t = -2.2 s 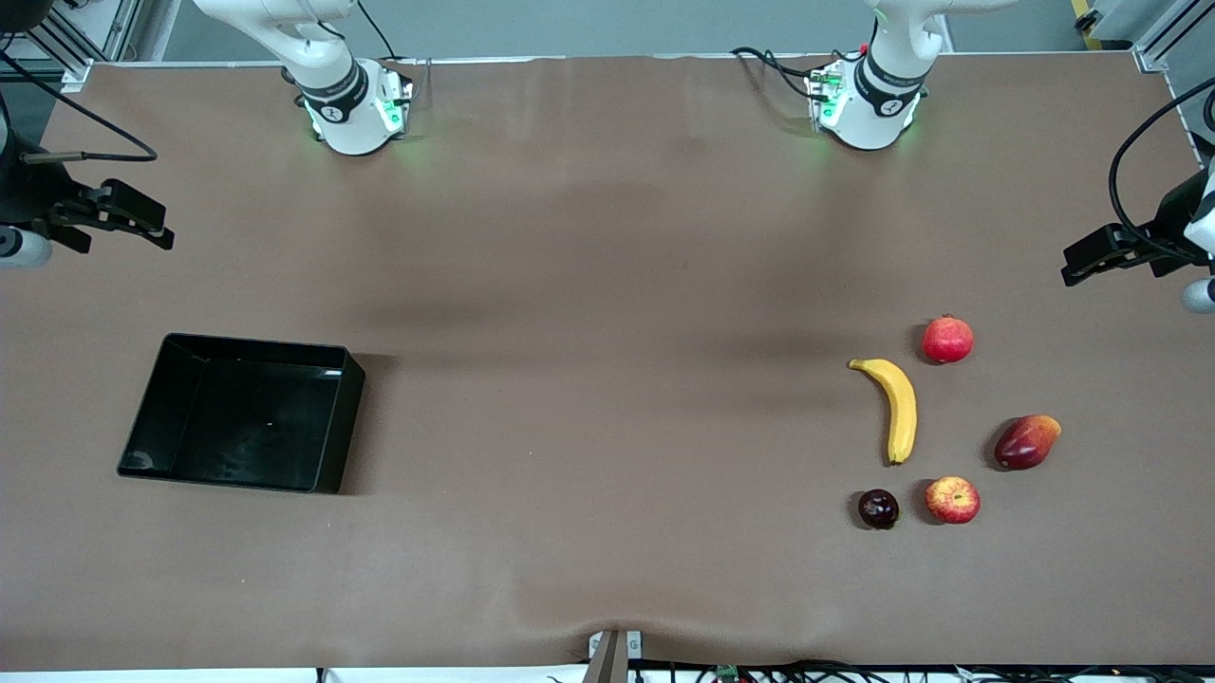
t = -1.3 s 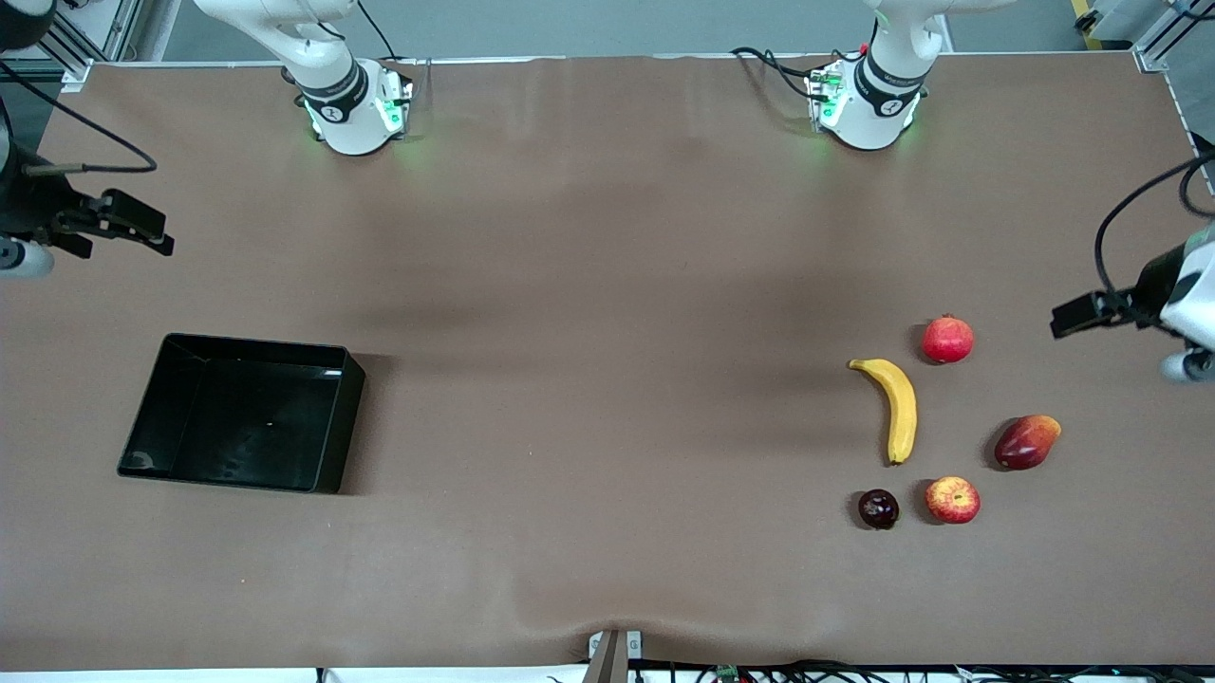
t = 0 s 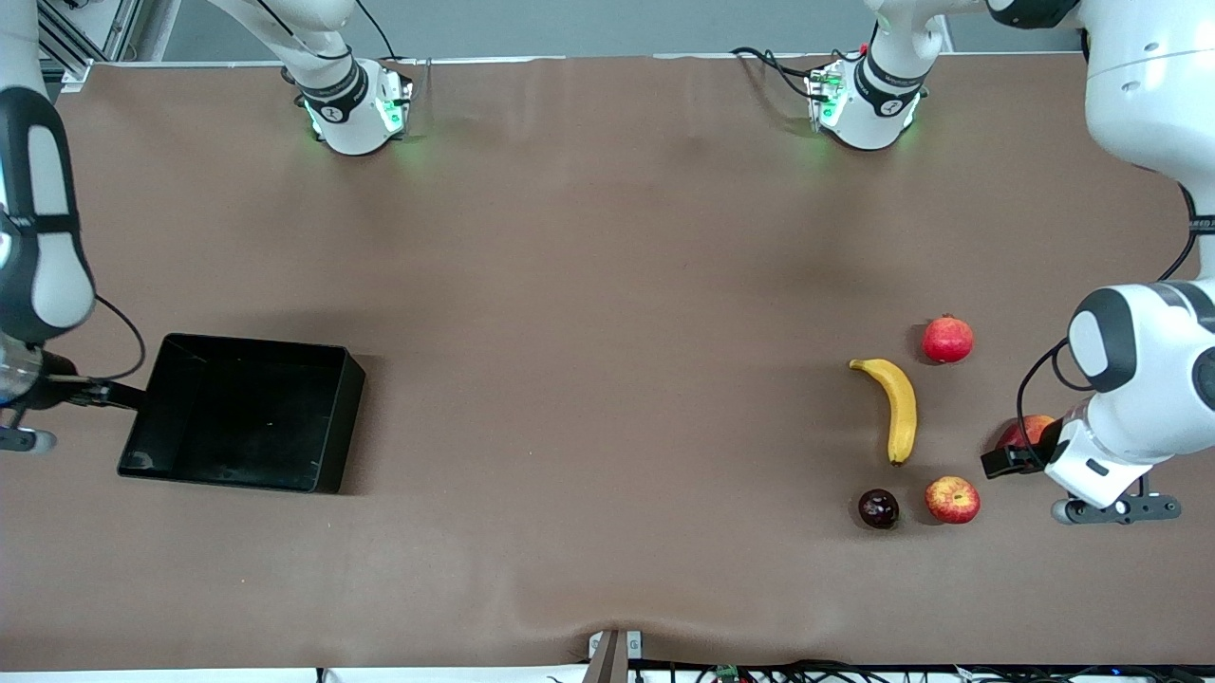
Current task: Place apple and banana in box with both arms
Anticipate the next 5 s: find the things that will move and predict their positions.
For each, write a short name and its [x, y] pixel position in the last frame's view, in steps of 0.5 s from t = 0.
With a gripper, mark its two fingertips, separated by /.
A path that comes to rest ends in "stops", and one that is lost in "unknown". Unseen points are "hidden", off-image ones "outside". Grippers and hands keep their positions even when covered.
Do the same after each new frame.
black box: [241, 412] [243, 412] [244, 412] [267, 408] [304, 402] [399, 385] [516, 363] [632, 341] [671, 342] stops
red-yellow apple: [951, 501] [951, 501] [951, 501] [951, 501] [951, 501] [944, 486] [934, 466] [924, 445] [826, 402] [761, 359] hidden
robot's left gripper: [992, 474]/[1053, 469] [977, 503]/[1037, 500] [957, 506]/[1012, 502] [942, 506]/[996, 502] [934, 509]/[987, 505] [928, 509]/[970, 508] [957, 484]/[1005, 484] [910, 453]/[960, 452] [792, 422]/[840, 413] [745, 373]/[791, 357] [702, 361]/[741, 342]
robot's right gripper: [88, 399]/[143, 405] [137, 408]/[185, 413] [153, 410]/[172, 412] [159, 417]/[161, 417] [200, 416]/[203, 416] [321, 415]/[323, 414] [457, 380]/[459, 379] [540, 360]/[542, 360] [584, 346]/[586, 346] [573, 358]/[596, 358] [500, 368]/[555, 368]

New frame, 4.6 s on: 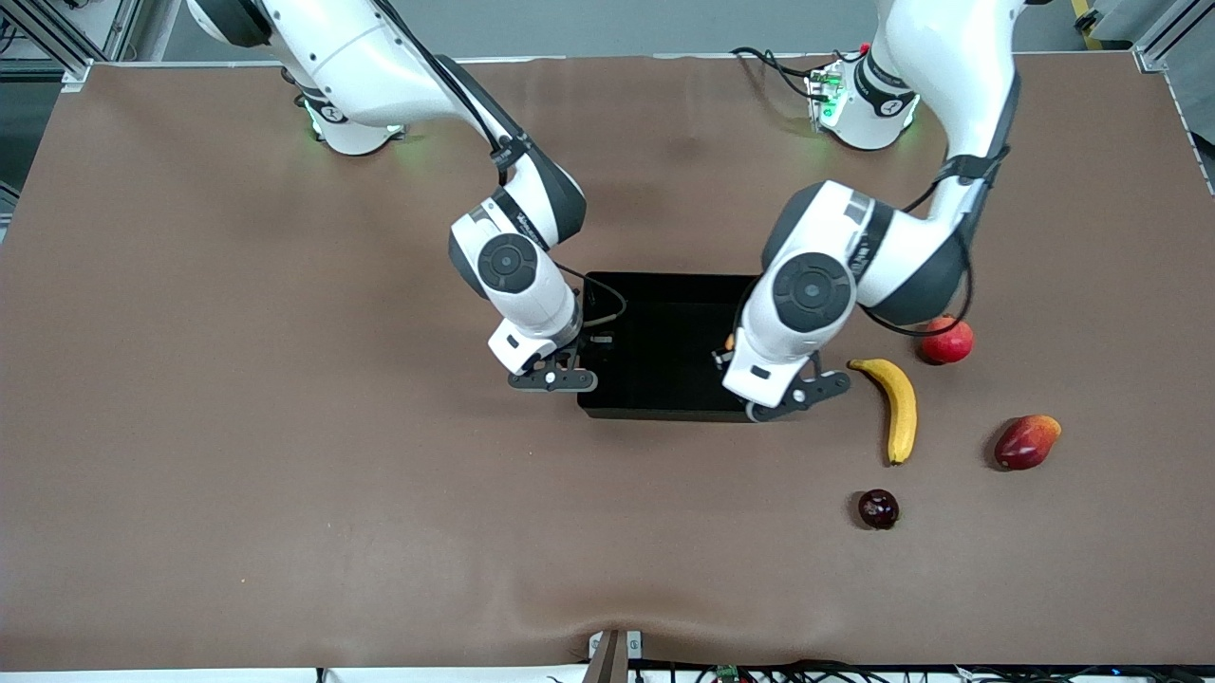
red-yellow apple: [748, 347] hidden hidden hidden hidden [721, 334] [721, 334] [721, 334] [721, 334] hidden hidden
yellow banana: [894, 404] [894, 404] [894, 404] [894, 404] [894, 404] [894, 404] [894, 404] [894, 404] [891, 406] [842, 394] [774, 376]
robot's left gripper: [732, 365]/[776, 348] [699, 356]/[738, 338] [698, 346]/[734, 328] [702, 351]/[737, 334] [696, 359]/[739, 335] [755, 364]/[805, 335] [879, 402]/[936, 386] [886, 419]/[939, 414] [877, 412]/[916, 409] [885, 398]/[908, 396] [834, 378]/[859, 375]
robot's right gripper: [565, 362]/[599, 362] [456, 377]/[512, 375] [297, 390]/[356, 388] [201, 345]/[264, 341] [142, 265]/[219, 260] [112, 215]/[191, 209] [96, 221]/[176, 212] [114, 250]/[189, 243] stops

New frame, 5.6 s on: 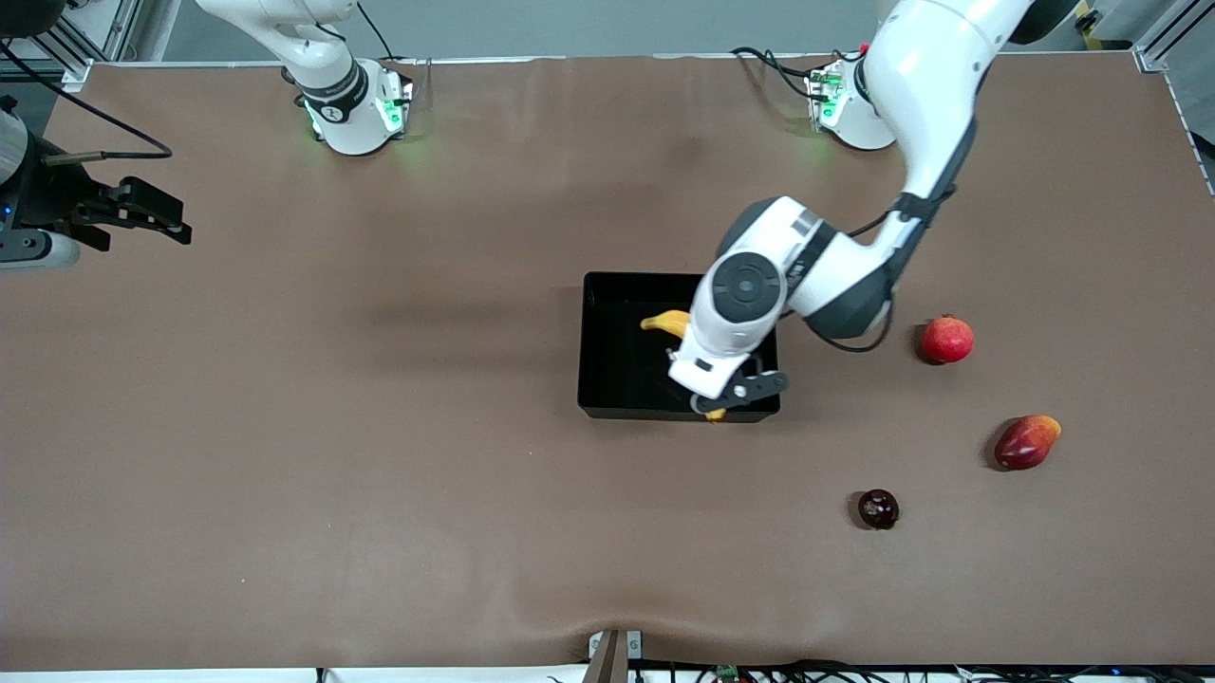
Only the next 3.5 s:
yellow banana: [697, 357] [669, 348] [648, 344] stops
robot's left gripper: [696, 361]/[718, 355] [659, 338]/[680, 331] [647, 343]/[667, 337] [643, 356]/[673, 347] [679, 389]/[732, 368] [849, 360]/[913, 327] [1001, 338]/[1076, 312] [1068, 279]/[1151, 266]

